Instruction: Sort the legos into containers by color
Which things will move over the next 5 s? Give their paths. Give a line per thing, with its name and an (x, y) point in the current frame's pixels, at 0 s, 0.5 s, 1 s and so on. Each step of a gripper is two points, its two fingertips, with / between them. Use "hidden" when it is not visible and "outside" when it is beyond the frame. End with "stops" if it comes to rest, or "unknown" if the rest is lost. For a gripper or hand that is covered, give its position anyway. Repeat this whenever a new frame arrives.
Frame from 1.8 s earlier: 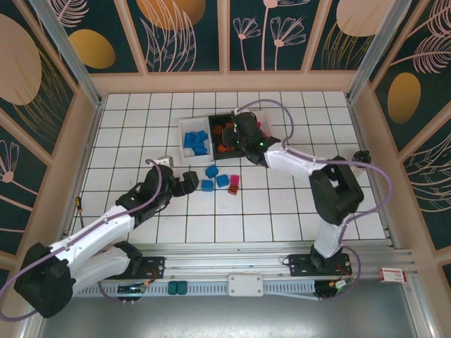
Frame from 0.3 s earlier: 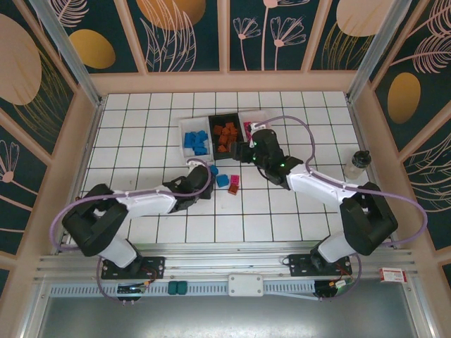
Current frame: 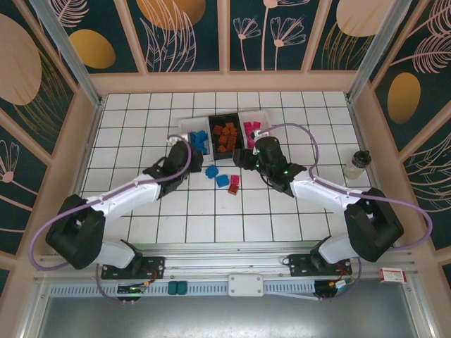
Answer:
orange lego brick: (233, 189) (233, 189) hidden hidden hidden hidden hidden (225, 132) (225, 132) (225, 132) hidden
robot's left gripper: (189, 156)/(197, 155) (189, 132)/(201, 129) (178, 125)/(200, 119) (168, 165)/(188, 157) (167, 170)/(187, 162) (164, 177)/(185, 169) (163, 178)/(184, 170) (162, 179)/(183, 171) (160, 180)/(181, 171) (160, 179)/(182, 172) (163, 182)/(185, 175)
robot's right gripper: (237, 153)/(251, 152) (235, 165)/(250, 163) (228, 185)/(243, 183) (228, 189)/(243, 188) (232, 184)/(240, 183) (222, 131)/(232, 130) (217, 139)/(232, 138) (214, 174)/(226, 169) (215, 181)/(228, 174) (211, 178)/(220, 172) (193, 124)/(202, 121)

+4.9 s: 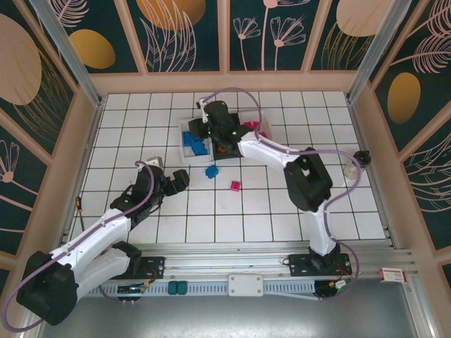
blue irregular lego piece: (211, 171) hidden hidden hidden hidden hidden hidden (199, 132) stops
pink lego brick: (235, 186) (235, 186) (235, 186) (235, 186) (235, 186) (235, 186) hidden hidden hidden hidden (264, 142)
robot's left gripper: (162, 181)/(184, 174) (175, 185)/(198, 182) (196, 171)/(215, 173) (202, 170)/(216, 173) (204, 175)/(210, 176) (189, 135)/(196, 134) (187, 128)/(208, 125) (172, 147)/(195, 141) (165, 159)/(187, 152) (161, 161)/(183, 153) (148, 154)/(172, 145)
robot's right gripper: (192, 124)/(202, 121) (194, 127)/(207, 124) (227, 141)/(241, 139) (237, 139)/(251, 137) (241, 142)/(255, 141) (243, 155)/(256, 155) (233, 178)/(247, 176) (228, 186)/(243, 185) (235, 175)/(242, 174) (255, 125)/(263, 126) (256, 117)/(273, 120)

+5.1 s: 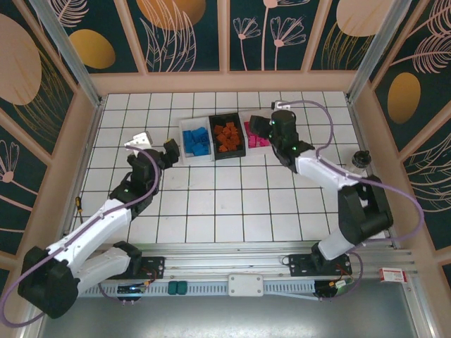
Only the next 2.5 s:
robot's left gripper: (143, 150)/(168, 141) (119, 144)/(144, 137) (118, 153)/(143, 148) (116, 157)/(142, 151) stops
robot's right gripper: (255, 118)/(273, 121) (261, 129)/(284, 133) (282, 128)/(305, 135) (309, 147)/(334, 153) (308, 153)/(331, 158) (308, 151)/(332, 156)

